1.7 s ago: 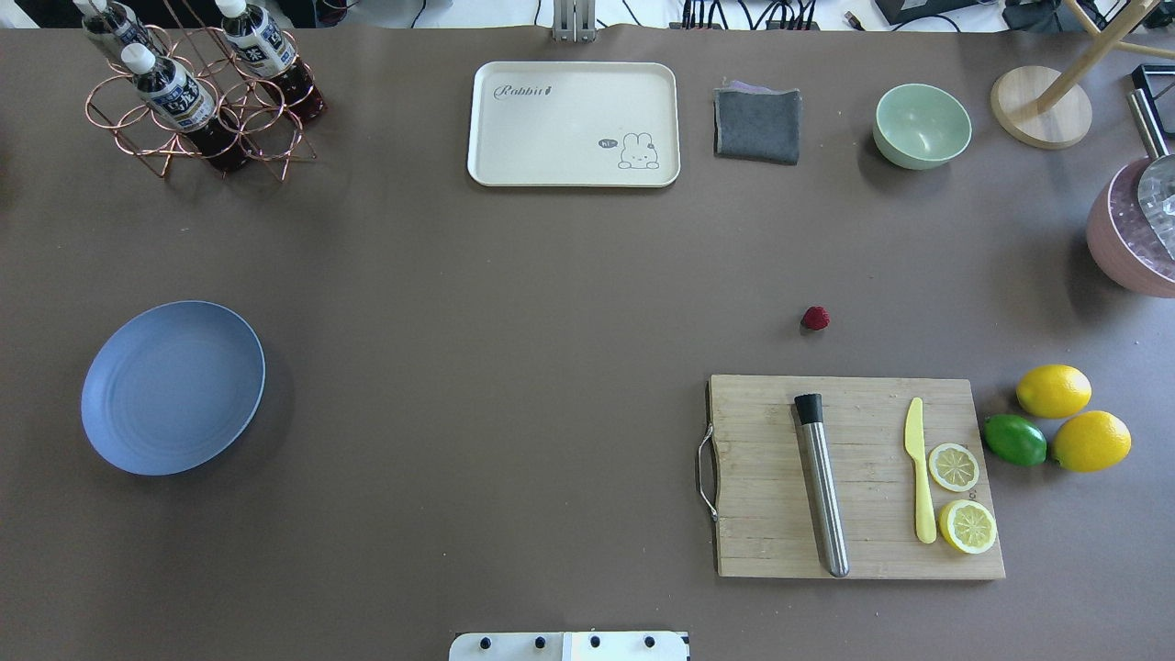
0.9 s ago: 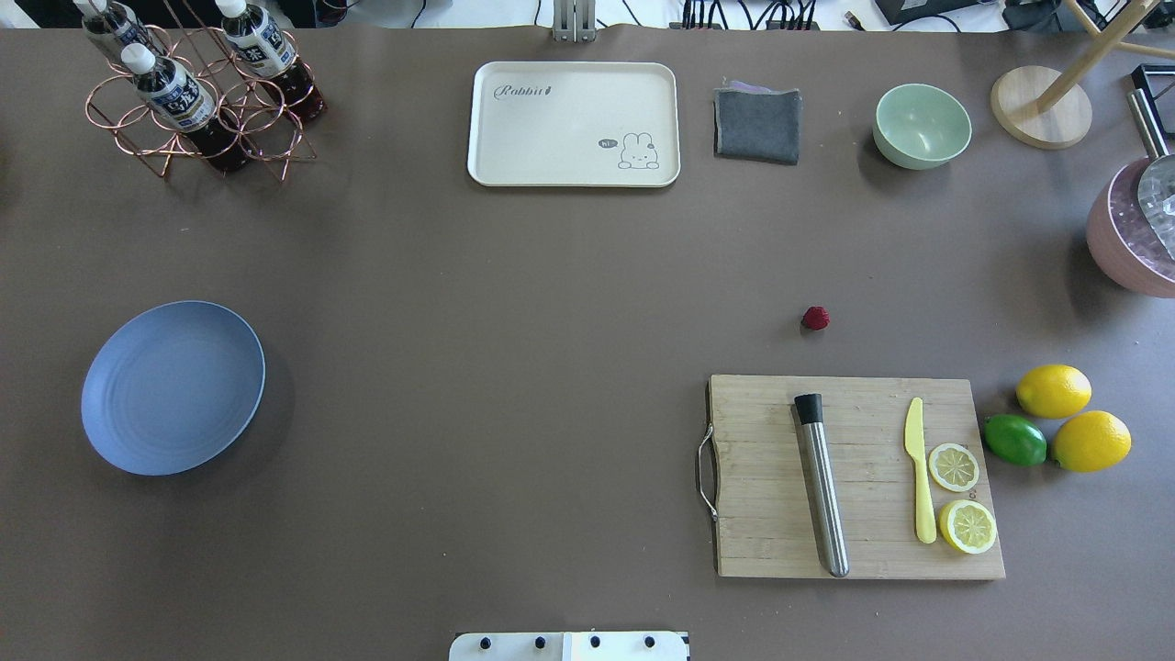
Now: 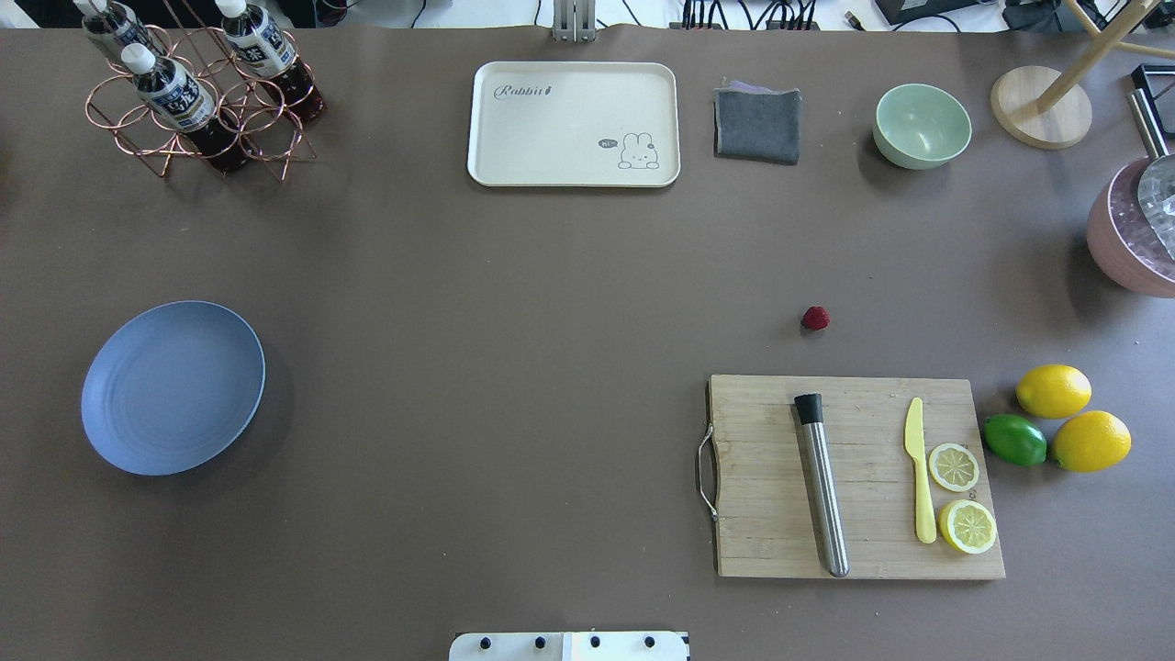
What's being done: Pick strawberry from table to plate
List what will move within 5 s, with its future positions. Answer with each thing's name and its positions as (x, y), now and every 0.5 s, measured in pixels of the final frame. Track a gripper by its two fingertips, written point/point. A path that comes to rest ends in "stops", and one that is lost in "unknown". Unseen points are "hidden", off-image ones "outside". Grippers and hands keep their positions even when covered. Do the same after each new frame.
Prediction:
robot's left gripper: outside outside outside outside outside outside outside outside/(58, 316) (55, 363)/(109, 368) (76, 372)/(122, 375) (91, 375)/(121, 377)

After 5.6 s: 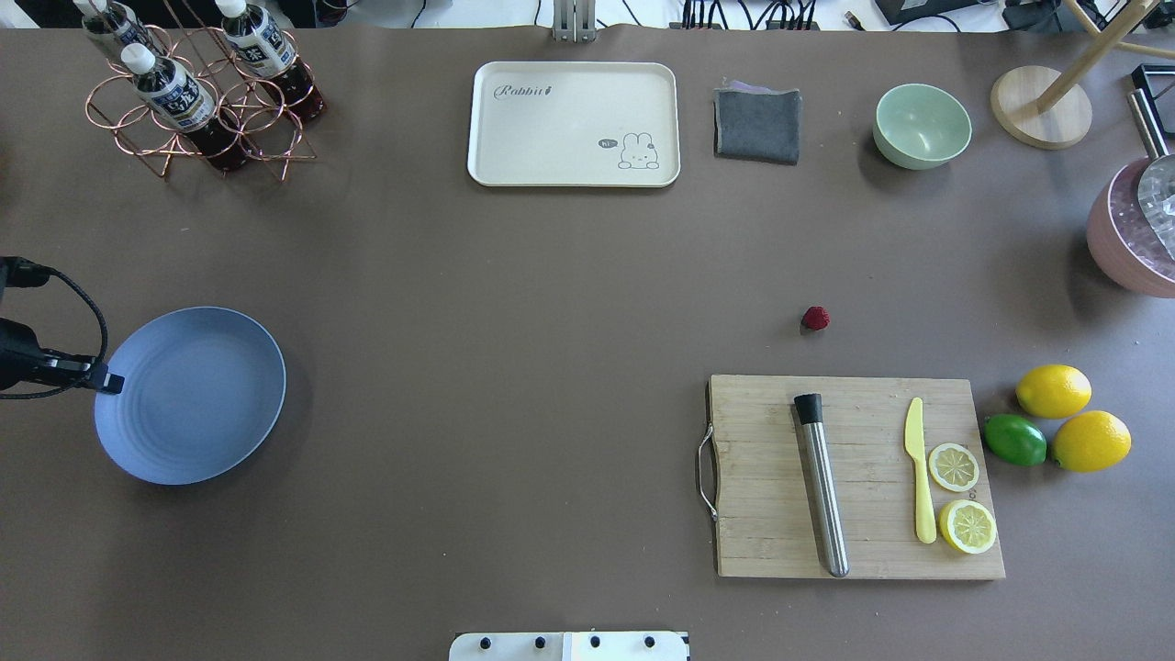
blue plate: (189, 395) (295, 365) (401, 335) (495, 362) (562, 400) stops
red strawberry: (815, 319) (815, 319) (815, 319) (815, 319) (815, 319) (815, 319) (815, 319) (815, 319) (813, 316) (805, 303) (752, 305)
robot's left gripper: (117, 383)/(122, 383) (177, 346)/(180, 345) (303, 334)/(307, 333) (414, 375)/(417, 374) (477, 412)/(480, 411) (494, 418)/(498, 417) (483, 407)/(494, 404) (460, 400)/(503, 388) (460, 398)/(502, 385) (459, 392)/(501, 378) (388, 344)/(433, 334)
robot's right gripper: outside outside (1104, 217)/(1166, 208) (1004, 240)/(1065, 232) (945, 267)/(1004, 257) (868, 291)/(929, 280) (812, 312)/(871, 301) (795, 323)/(852, 312) (799, 325)/(840, 317) (800, 316)/(820, 312) (748, 297)/(770, 296)

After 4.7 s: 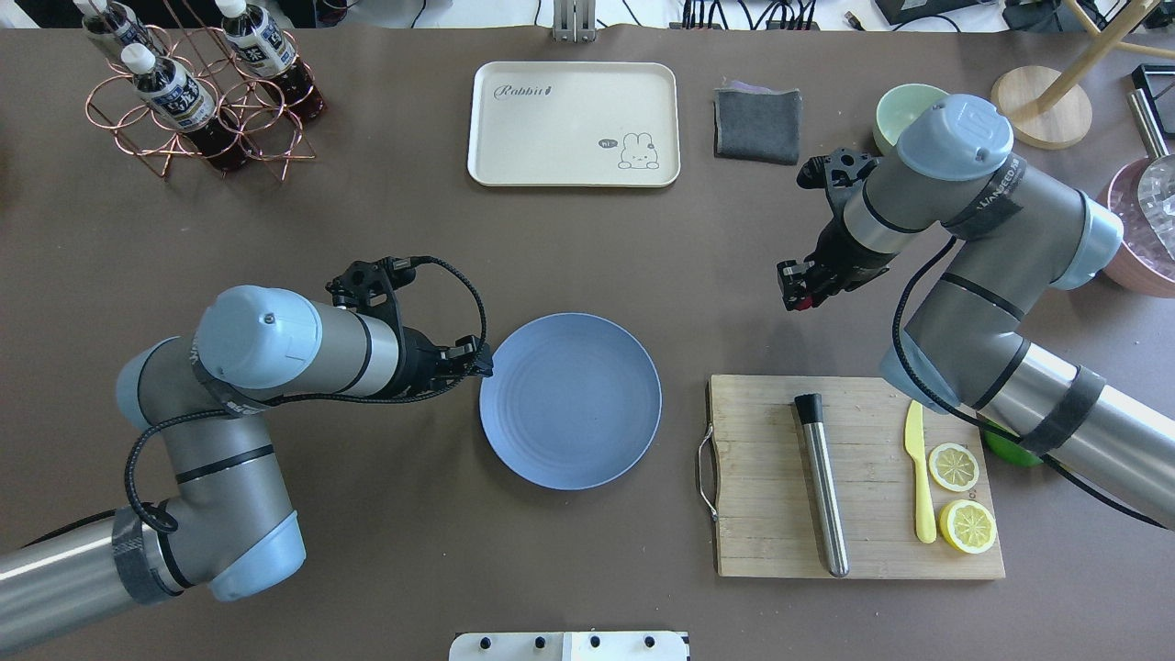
red strawberry: (802, 297) (714, 310) (639, 334) (596, 386) (584, 404) stops
robot's left gripper: (443, 378)/(486, 365) (326, 318)/(373, 312) (175, 282)/(224, 284) (88, 275)/(140, 280) (80, 272)/(133, 278) (80, 272)/(133, 278) (81, 274)/(134, 279) (68, 263)/(122, 268) outside/(8, 227) outside outside
robot's right gripper: (784, 305)/(805, 302) (705, 304)/(728, 304) (614, 342)/(639, 343) (579, 394)/(603, 395) (564, 412)/(588, 412) (565, 414)/(590, 414) (557, 411)/(596, 412) (594, 331)/(665, 338) (867, 212)/(935, 212) (1173, 230)/outside outside

